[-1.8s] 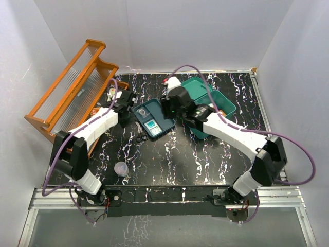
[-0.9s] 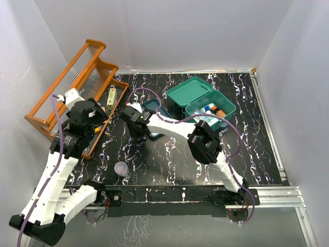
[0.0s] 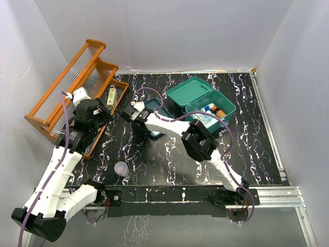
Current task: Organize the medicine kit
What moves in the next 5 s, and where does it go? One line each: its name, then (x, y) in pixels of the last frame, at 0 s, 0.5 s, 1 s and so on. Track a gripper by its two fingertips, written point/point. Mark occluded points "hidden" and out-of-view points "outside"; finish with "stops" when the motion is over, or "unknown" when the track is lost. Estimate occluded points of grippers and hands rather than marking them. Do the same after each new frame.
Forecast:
small black-handled scissors: hidden hidden (136, 125) (144, 122) (160, 117) (163, 117) (164, 118) (164, 118) (164, 118) (160, 114) (166, 102)
blue divided tray: (154, 118) (154, 118) (154, 118) (154, 118) (154, 118) (154, 118) (154, 118) (154, 118) (154, 118) (151, 111) (157, 95)
robot's left gripper: (98, 118)/(108, 112) (100, 118)/(110, 112) (99, 118)/(109, 112) (101, 118)/(111, 113) (111, 115)/(120, 111) (116, 111)/(125, 107) (117, 108)/(127, 105) (117, 108)/(127, 104) (117, 108)/(127, 104) (113, 108)/(124, 103) (109, 105)/(122, 100)
robot's right gripper: (139, 134)/(144, 133) (140, 134)/(143, 133) (136, 130)/(139, 129) (146, 116)/(149, 115) (164, 117)/(167, 115) (161, 116)/(163, 114) (160, 115)/(164, 113) (157, 117)/(159, 115) (157, 120)/(158, 120) (152, 115)/(152, 115) (156, 97)/(156, 97)

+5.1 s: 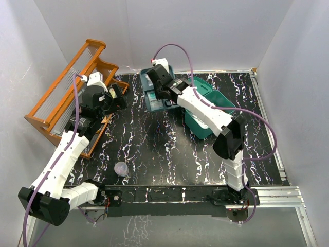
small black-handled scissors: (169, 98) (219, 95) (238, 105) (237, 107) (236, 109) (232, 110) (211, 107) (190, 111) (185, 115) (186, 116) (187, 117)
blue divided tray: (160, 89) (215, 84) (236, 95) (235, 96) (233, 97) (228, 97) (206, 96) (185, 102) (180, 106) stops
green medicine box with hinged lid: (202, 107) (202, 107) (202, 107) (194, 107) (187, 107) (178, 108) (166, 113) stops
robot's left gripper: (110, 103)/(126, 98) (138, 102)/(151, 102) (179, 92)/(187, 94) (191, 100)/(197, 103) (188, 100)/(189, 101) (168, 108)/(169, 108) (161, 113)/(168, 113) (135, 90)/(144, 89) (130, 90)/(140, 88) stops
robot's right gripper: (162, 93)/(162, 93) (211, 87)/(211, 87) (233, 97)/(233, 97) (238, 100)/(238, 100) (236, 101)/(236, 101) (227, 102)/(227, 102) (205, 100)/(205, 100) (184, 103)/(184, 103) (179, 107)/(179, 107) (180, 107)/(180, 107) (182, 110)/(182, 110)

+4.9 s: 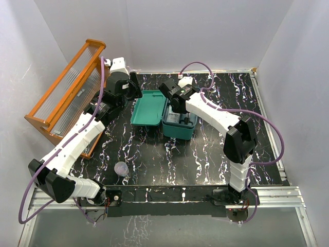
green medicine box with hinged lid: (166, 113) (166, 113) (166, 113) (166, 113) (166, 113) (166, 113) (166, 113) (166, 113) (170, 111) (174, 109) (180, 109)
robot's left gripper: (128, 89)/(139, 87) (130, 90)/(141, 88) (130, 90)/(141, 88) (131, 90)/(141, 88) (127, 94)/(144, 91) (126, 107)/(139, 101) (135, 114)/(145, 107) (138, 111)/(145, 103) (140, 105)/(146, 98) (150, 101)/(154, 93) (162, 98)/(166, 92)
robot's right gripper: (182, 110)/(182, 110) (180, 111)/(180, 111) (181, 114)/(181, 114) (179, 114)/(181, 114) (178, 103)/(186, 105) (191, 95)/(199, 98) (197, 92)/(205, 95) (198, 94)/(206, 96) (205, 101)/(212, 104) (199, 107)/(207, 111) (195, 107)/(202, 111)

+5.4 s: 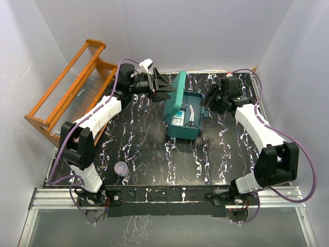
green medicine box with hinged lid: (183, 110) (184, 112) (185, 114) (181, 113) (176, 113) stops
robot's left gripper: (170, 97)/(174, 90) (169, 93)/(175, 87) (163, 109)/(171, 104) (159, 109)/(166, 105) (155, 105)/(163, 100) (159, 99)/(168, 94) (162, 104)/(169, 98) (163, 107)/(170, 101) stops
robot's right gripper: (201, 103)/(209, 108) (210, 97)/(219, 102) (198, 106)/(202, 108) (191, 107)/(194, 108) (193, 103)/(203, 107) (192, 105)/(203, 112) (186, 106)/(194, 113) (186, 107)/(193, 114) (188, 106)/(195, 111) (184, 104)/(195, 110) (189, 104)/(197, 107)

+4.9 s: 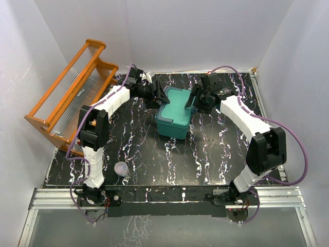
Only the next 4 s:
robot's left gripper: (162, 107)/(169, 103) (162, 107)/(168, 103) (162, 106)/(168, 103) (162, 106)/(168, 103) (158, 102)/(166, 98) (133, 98)/(148, 93) (126, 110)/(141, 106) (120, 109)/(136, 105) (103, 110)/(122, 109)
robot's right gripper: (187, 106)/(197, 110) (190, 104)/(194, 106) (188, 105)/(194, 108) (184, 105)/(193, 109) (186, 103)/(195, 108) (192, 104)/(202, 109) (176, 122)/(185, 126) (165, 119)/(175, 122) (198, 114)/(212, 116)

